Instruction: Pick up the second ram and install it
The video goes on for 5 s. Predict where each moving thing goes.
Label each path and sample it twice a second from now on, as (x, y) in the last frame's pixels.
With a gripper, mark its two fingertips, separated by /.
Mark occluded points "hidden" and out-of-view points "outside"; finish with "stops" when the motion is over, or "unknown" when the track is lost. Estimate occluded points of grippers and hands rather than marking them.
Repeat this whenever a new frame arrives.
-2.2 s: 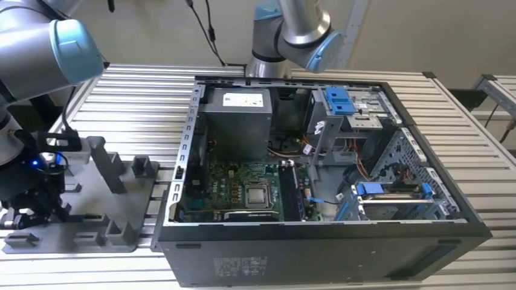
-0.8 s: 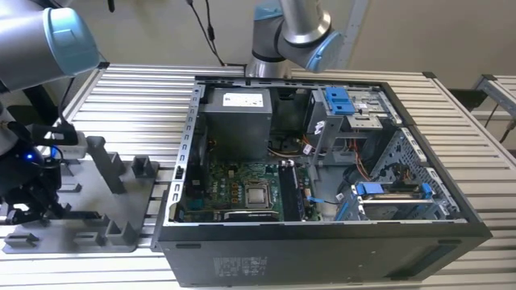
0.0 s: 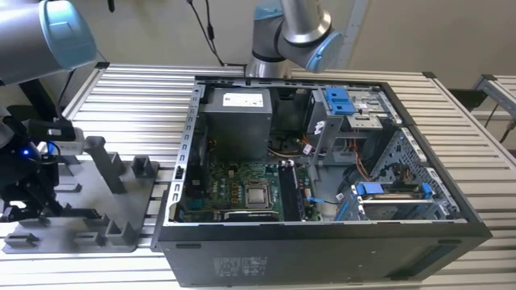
RAM stick: (59, 213) (57, 211) (55, 209) (53, 208) (51, 206) (50, 205) (48, 203) (47, 201) (45, 199) (43, 197) (41, 195)
gripper: (59, 215)/(58, 217) (57, 213)/(56, 215) (55, 211)/(54, 213) (54, 209)/(53, 211) (52, 208)/(51, 210) (51, 207)/(50, 209) (50, 205)/(48, 207) (48, 203)/(47, 206) (46, 201)/(45, 204) (44, 199)/(42, 201) (42, 197)/(40, 199)

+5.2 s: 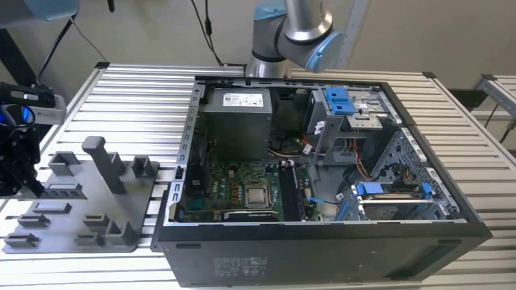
RAM stick: (40, 194) (38, 191) (36, 189) (33, 186) (31, 183) (28, 181) (26, 178) (24, 175) (21, 173) (19, 171) (16, 169)
gripper: (41, 196)/(39, 198) (38, 194)/(37, 196) (36, 191)/(34, 193) (33, 189)/(32, 191) (31, 186)/(29, 189) (28, 184)/(27, 186) (25, 181)/(24, 183) (23, 179)/(22, 181) (21, 177)/(19, 179) (19, 174)/(17, 176) (16, 172)/(14, 174)

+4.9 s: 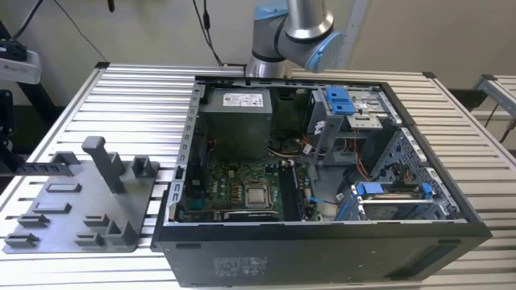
RAM stick: (17, 169) (14, 166) (11, 163) (7, 159) (4, 155) (1, 151) (0, 146) (0, 140) (0, 135) (0, 130) (0, 130)
gripper: (17, 172)/(15, 174) (14, 169)/(12, 172) (10, 166)/(8, 168) (7, 162)/(5, 165) (3, 159)/(1, 161) outside outside outside outside outside outside

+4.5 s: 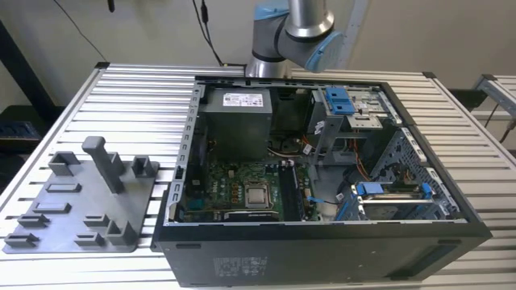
RAM stick: (0, 130) (0, 130) (1, 130) (4, 130) (12, 130) (26, 130) (41, 130) (56, 130) (70, 130) (84, 130) (98, 130)
gripper: outside outside outside outside (9, 134)/(7, 136) (24, 133)/(22, 136) (39, 133)/(38, 136) (55, 133)/(53, 135) (69, 133)/(68, 135) (85, 133)/(83, 135) (99, 132)/(98, 135)

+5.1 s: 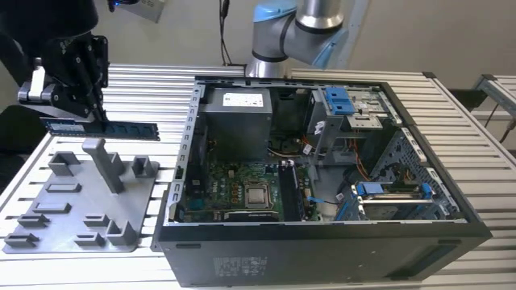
RAM stick: (101, 130) (116, 130) (132, 130) (148, 130) (163, 130) (178, 130) (193, 130) (207, 129) (220, 129) (229, 129) (237, 129)
gripper: (102, 132)/(101, 135) (117, 132)/(116, 134) (132, 132)/(132, 134) (149, 132)/(148, 134) (163, 131)/(163, 134) (177, 131)/(177, 134) (191, 131)/(191, 133) (206, 131)/(205, 133) (220, 131)/(220, 133) (232, 131)/(232, 133) (236, 131)/(236, 133)

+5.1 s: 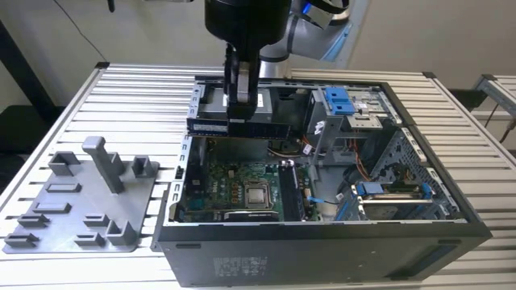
RAM stick: (239, 129) (248, 129) (257, 129) (266, 129) (275, 130) (291, 130) (307, 130) (322, 130) (331, 130) stops
gripper: (236, 131)/(236, 133) (239, 131)/(239, 133) (244, 131)/(244, 133) (256, 131)/(256, 133) (272, 131)/(272, 133) (288, 131)/(288, 133) (303, 131)/(304, 133) (317, 130)/(318, 133) (326, 130)/(327, 132) stops

